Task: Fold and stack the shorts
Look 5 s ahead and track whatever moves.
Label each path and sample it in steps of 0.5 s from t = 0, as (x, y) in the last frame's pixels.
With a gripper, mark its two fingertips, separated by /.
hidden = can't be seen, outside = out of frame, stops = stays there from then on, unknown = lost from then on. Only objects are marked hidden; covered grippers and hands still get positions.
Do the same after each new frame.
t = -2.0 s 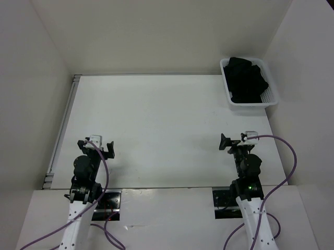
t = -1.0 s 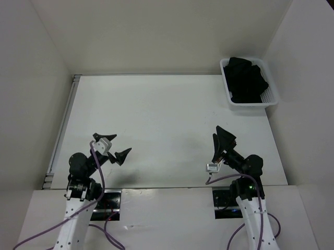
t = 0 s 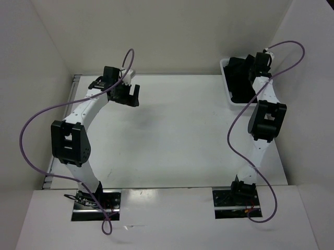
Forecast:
black shorts: (245, 81) (245, 81) (245, 78) (245, 70) (218, 43) (176, 123) (175, 125) (175, 124) (175, 119) (165, 77) (164, 119)
robot's left gripper: (124, 101)/(138, 105) (129, 101)/(142, 105) (130, 99)/(143, 102) (128, 88)/(142, 93) (111, 73)/(129, 79) (118, 108)/(134, 114) (133, 139)/(145, 148) (137, 147)/(142, 152) (137, 137)/(137, 137) (111, 91)/(111, 91) (107, 139)/(119, 144)
robot's right gripper: (240, 70)/(252, 77) (233, 84)/(243, 92) (236, 89)/(236, 89) (247, 52)/(247, 52) outside (194, 101)/(203, 100) (193, 101)/(202, 99) (184, 94)/(194, 94) (187, 92)/(187, 92) (189, 57)/(189, 57) (196, 112)/(207, 102)

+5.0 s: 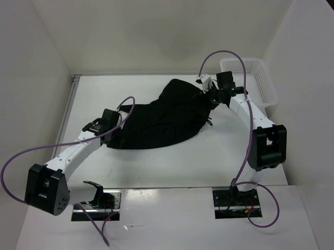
black shorts: (164, 119) (164, 119) (164, 116) (165, 112) (163, 107) (164, 122) (163, 133) (163, 136) (164, 136) (164, 136) (169, 133)
robot's left gripper: (107, 139)/(119, 144) (103, 143)/(116, 147) (107, 143)/(117, 146) (113, 144)/(113, 144) (100, 103)/(100, 103) (106, 144)/(106, 144) (103, 159)/(111, 163) (107, 156)/(115, 159) (108, 164)/(114, 166) (113, 167)/(113, 167) (109, 140)/(109, 140)
robot's right gripper: (196, 112)/(207, 102) (179, 121)/(185, 109) (182, 130)/(184, 122) (188, 128)/(189, 125) (186, 82)/(186, 82) (191, 122)/(191, 121) (195, 142)/(195, 142) (199, 146)/(199, 146) (199, 147)/(199, 146) (199, 145)/(199, 145) (199, 136)/(198, 135)

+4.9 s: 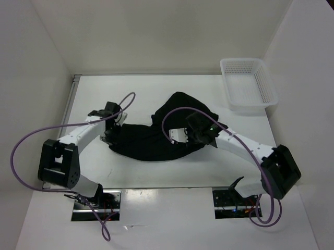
black shorts: (168, 131) (176, 142) (175, 148) (175, 148) (175, 148) (158, 140) (155, 140) (154, 136) (153, 128) stops
robot's left gripper: (111, 145)/(111, 145) (107, 160)/(107, 160) (103, 164)/(108, 166) (126, 126)/(136, 131) (134, 131)/(138, 133) (116, 124)/(116, 124) (113, 128)/(113, 128) (114, 128)/(114, 128) (115, 115)/(115, 115) (113, 114)/(113, 114) (112, 120)/(112, 120)
robot's right gripper: (195, 135)/(195, 134) (210, 157)/(210, 157) (210, 162)/(205, 149) (192, 122)/(197, 108) (199, 131)/(209, 123) (205, 120)/(205, 120) (188, 112)/(197, 105) (198, 130)/(199, 129) (187, 93)/(198, 86) (184, 114)/(191, 107) (183, 133)/(188, 126)

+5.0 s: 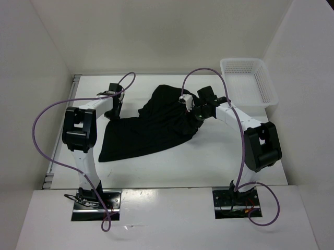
black shorts: (153, 126) (153, 126) (156, 128) (155, 129) (154, 129) (154, 130) (156, 132) (157, 133) (157, 133) (155, 132) (157, 135)
robot's left gripper: (112, 120)/(112, 120) (111, 120)/(111, 120) (108, 120)/(108, 120) (105, 119)/(109, 120) (105, 122)/(113, 125) (106, 152)/(112, 155) (107, 150)/(112, 154) (134, 102)/(144, 105) (145, 117)/(145, 117) (144, 107)/(144, 107) (146, 139)/(155, 145)
robot's right gripper: (183, 133)/(188, 126) (183, 131)/(183, 131) (201, 153)/(201, 153) (205, 157)/(205, 149) (201, 138)/(201, 135) (188, 146)/(188, 146) (191, 150)/(191, 150) (183, 108)/(189, 103) (190, 107)/(198, 104) (192, 113)/(192, 113) (195, 115)/(195, 115)

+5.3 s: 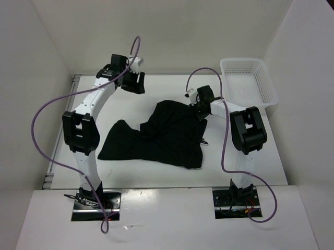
black shorts: (159, 137) (159, 137) (159, 137) (156, 134) (154, 137) (153, 138) (153, 138) (153, 129) (151, 133) stops
robot's left gripper: (136, 90)/(146, 93) (152, 112)/(160, 115) (164, 117)/(164, 117) (135, 96)/(135, 96) (128, 117)/(139, 123) (124, 93)/(136, 96) (137, 111)/(137, 111) (127, 79)/(127, 79) (119, 122)/(121, 122) (112, 123)/(121, 126) (114, 137)/(123, 139)
robot's right gripper: (197, 118)/(197, 118) (197, 118)/(197, 118) (197, 118)/(197, 118) (198, 112)/(198, 112) (192, 117)/(192, 117) (194, 121)/(194, 121) (194, 121)/(194, 121) (194, 110)/(194, 110) (191, 117)/(191, 117) (193, 128)/(193, 128) (193, 128)/(193, 128)

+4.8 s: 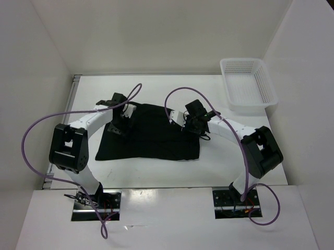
black shorts: (150, 134) (150, 134) (151, 133) (154, 132) (153, 132) (150, 127) (147, 123) (146, 131) stops
robot's left gripper: (117, 136)/(127, 139) (119, 139)/(119, 139) (119, 133)/(119, 133) (117, 130)/(117, 130) (117, 130)/(117, 130) (114, 124)/(114, 124) (106, 83)/(106, 83) (102, 140)/(110, 142) (106, 137)/(112, 138) (110, 136)/(112, 136) (109, 134)/(109, 134)
robot's right gripper: (193, 128)/(193, 128) (193, 131)/(194, 127) (197, 135)/(200, 125) (199, 132)/(200, 121) (203, 136)/(203, 124) (202, 125)/(202, 125) (198, 104)/(198, 104) (195, 121)/(195, 121) stops

